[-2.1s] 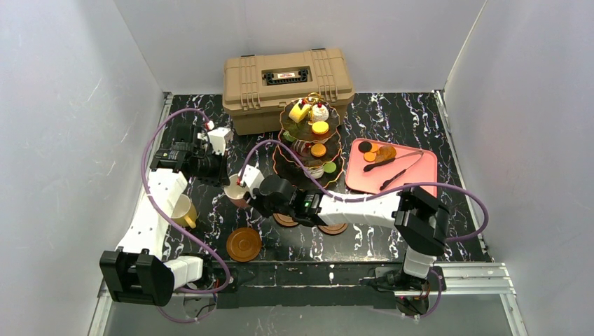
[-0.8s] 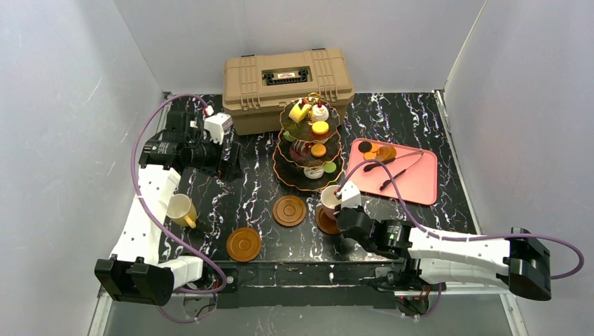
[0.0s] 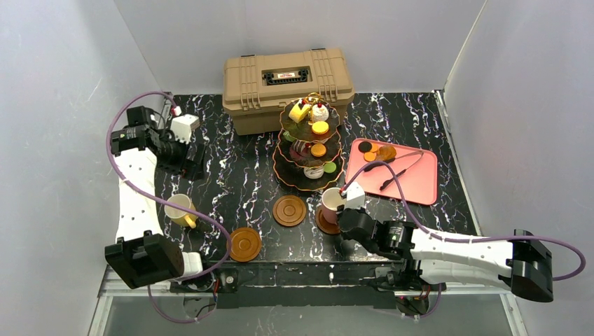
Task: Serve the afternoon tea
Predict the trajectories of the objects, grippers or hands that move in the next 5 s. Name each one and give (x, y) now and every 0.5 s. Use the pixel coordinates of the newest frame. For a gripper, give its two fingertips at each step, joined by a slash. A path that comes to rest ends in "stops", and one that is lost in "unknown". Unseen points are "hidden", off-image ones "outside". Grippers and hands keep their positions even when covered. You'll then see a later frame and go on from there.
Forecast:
yellow mug: (181, 211) (181, 211) (181, 211) (181, 210) (191, 206) (221, 200) (227, 200) (229, 200) (255, 207) (275, 201) (284, 199)
robot's left gripper: (179, 168)/(204, 177) (166, 173)/(190, 183) (149, 186)/(173, 194) (165, 202)/(178, 205) (178, 203)/(179, 203) (210, 196)/(210, 196) (217, 194)/(218, 195) (221, 194)/(222, 194) (215, 180)/(238, 188) stops
robot's right gripper: (338, 220)/(341, 219) (328, 227)/(352, 217) (319, 198)/(346, 188) (296, 199)/(321, 185) (277, 203)/(300, 188) (251, 219)/(268, 197) (237, 225)/(251, 201) (242, 213)/(247, 205) (267, 216)/(269, 213) (289, 212)/(292, 209) (300, 212)/(303, 210)

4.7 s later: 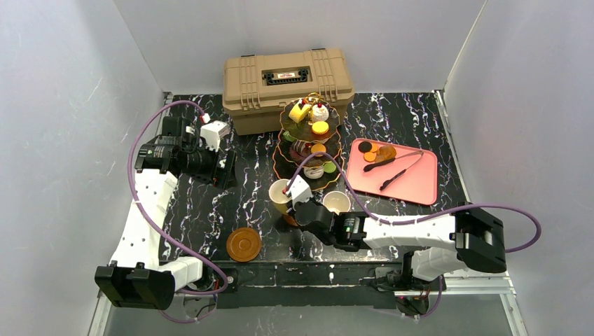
yellow mug: (282, 197) (285, 201) (285, 204) (262, 202) (262, 205) (265, 206) stops
brown wooden coaster: (295, 212) (294, 213) (292, 214) (269, 214) stops
robot's left gripper: (213, 175)/(237, 184) (213, 176)/(237, 185) (213, 176)/(237, 184) (211, 176)/(235, 184) (210, 173)/(234, 182) (208, 170)/(233, 177) (205, 169)/(230, 170) (211, 175)/(234, 174) stops
robot's right gripper: (293, 208)/(295, 206) (303, 215)/(306, 213) (295, 216)/(298, 214) (270, 214)/(272, 212) (272, 217)/(277, 213) (267, 222)/(286, 205) (330, 156)/(357, 151) (386, 159)/(412, 166) (403, 166)/(428, 174) (399, 163)/(423, 170) (392, 163)/(417, 168)

